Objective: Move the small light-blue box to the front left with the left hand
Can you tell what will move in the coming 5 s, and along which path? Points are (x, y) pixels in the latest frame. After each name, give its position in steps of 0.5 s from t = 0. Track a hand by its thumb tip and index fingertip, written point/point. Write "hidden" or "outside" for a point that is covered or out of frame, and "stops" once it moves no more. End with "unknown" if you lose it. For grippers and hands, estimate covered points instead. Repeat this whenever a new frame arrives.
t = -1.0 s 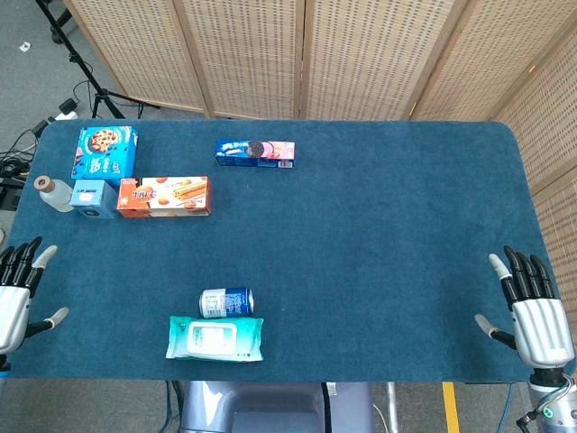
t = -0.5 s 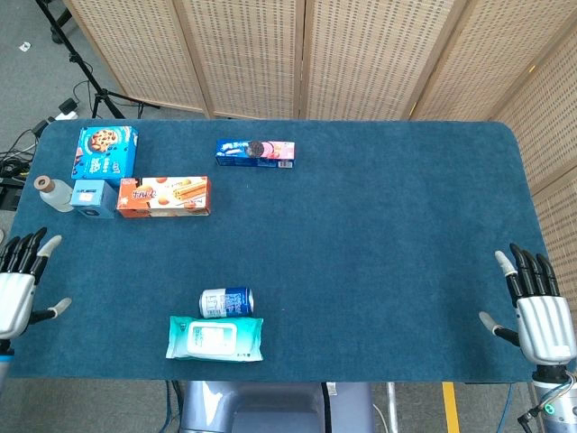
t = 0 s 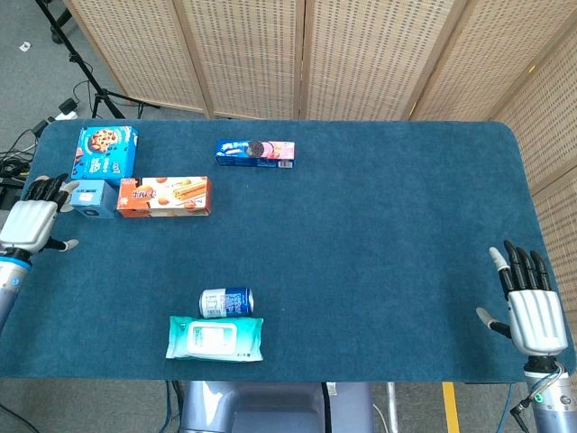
small light-blue box: (94, 198) (94, 198) (94, 198) (97, 202) (96, 182) (114, 252) (112, 265) (115, 267) (119, 268) (117, 269) (112, 286)
left robot hand: (77, 242)/(77, 182) (83, 223)/(80, 166) (90, 218)/(86, 164) (102, 216)/(96, 173) (97, 199)/(96, 161) (110, 269)/(115, 229) (112, 281)/(112, 244) (106, 290)/(109, 237) (109, 291)/(112, 237) (116, 285)/(121, 247) (111, 301)/(119, 262)
right robot hand: (478, 309)/(491, 248) (479, 307)/(490, 247) (480, 305)/(493, 245) (482, 304)/(497, 244) (482, 305)/(498, 245) (483, 309)/(500, 246) (488, 308)/(508, 245) stops

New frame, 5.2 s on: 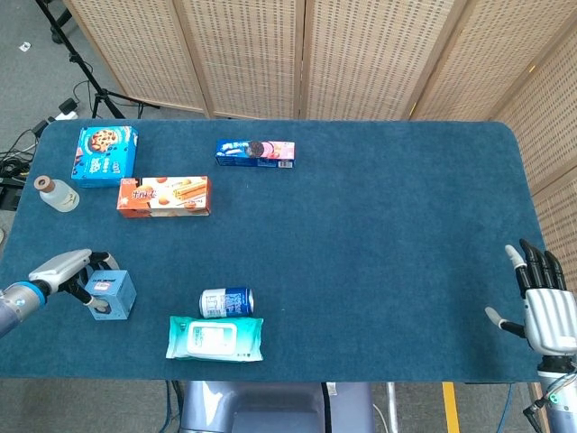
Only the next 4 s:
small light-blue box: (110, 294) (118, 283) (121, 268) (121, 268) (119, 273) (114, 296) (114, 302) (118, 281) (122, 266)
left robot hand: (108, 309)/(118, 269) (111, 296)/(123, 248) (106, 289)/(115, 228) (108, 291)/(114, 238) (114, 291)/(122, 250) (106, 311)/(120, 272) (106, 312)/(122, 268) (110, 284)/(124, 229) (118, 266)/(126, 206)

